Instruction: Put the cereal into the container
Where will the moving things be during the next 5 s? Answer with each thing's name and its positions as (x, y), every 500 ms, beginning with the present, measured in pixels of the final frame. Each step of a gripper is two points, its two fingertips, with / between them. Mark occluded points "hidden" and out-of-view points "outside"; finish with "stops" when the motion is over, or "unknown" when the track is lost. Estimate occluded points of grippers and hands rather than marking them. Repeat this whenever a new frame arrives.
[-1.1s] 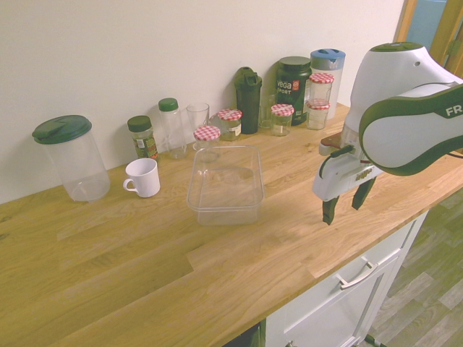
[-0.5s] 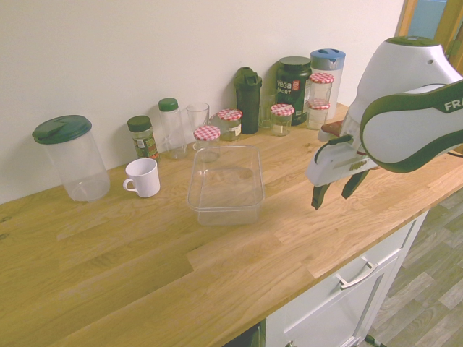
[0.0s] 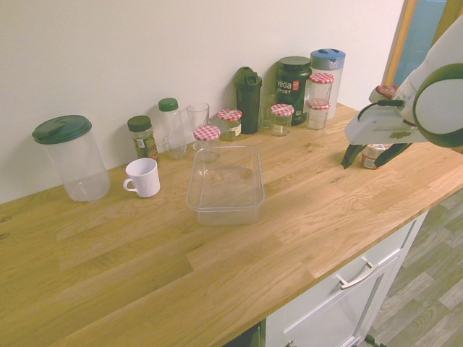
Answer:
small cereal cup: (375, 152) (375, 152) (375, 152) (375, 152) (375, 151) (373, 143) (376, 140) (376, 140) (376, 138) (374, 125) (373, 111)
robot gripper: (344, 168)/(376, 166) (362, 151)/(395, 154) (366, 150)/(397, 155) (365, 151)/(395, 157) (362, 149)/(391, 156) (356, 146)/(385, 151) (361, 144)/(390, 147) (363, 144)/(388, 147) (364, 142)/(386, 144) (361, 131)/(384, 130) (358, 119)/(383, 116)

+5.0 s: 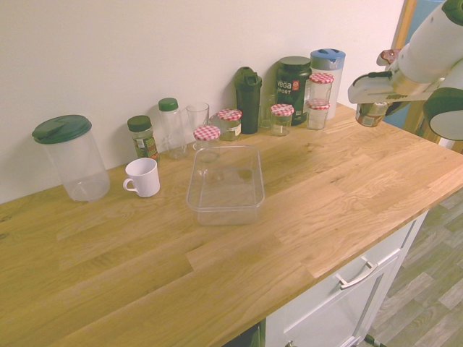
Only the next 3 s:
small cereal cup: (373, 111) (329, 126) (285, 141) (244, 156) (241, 180) (248, 186) (252, 189)
clear rectangular plastic container: (226, 185) (226, 185) (226, 185) (226, 185) (226, 185) (231, 186) (237, 187)
robot gripper: (358, 119)/(383, 116) (316, 135)/(339, 128) (274, 150)/(296, 140) (235, 166)/(255, 153) (236, 193)/(250, 176) (243, 199)/(257, 181) (247, 201)/(260, 184)

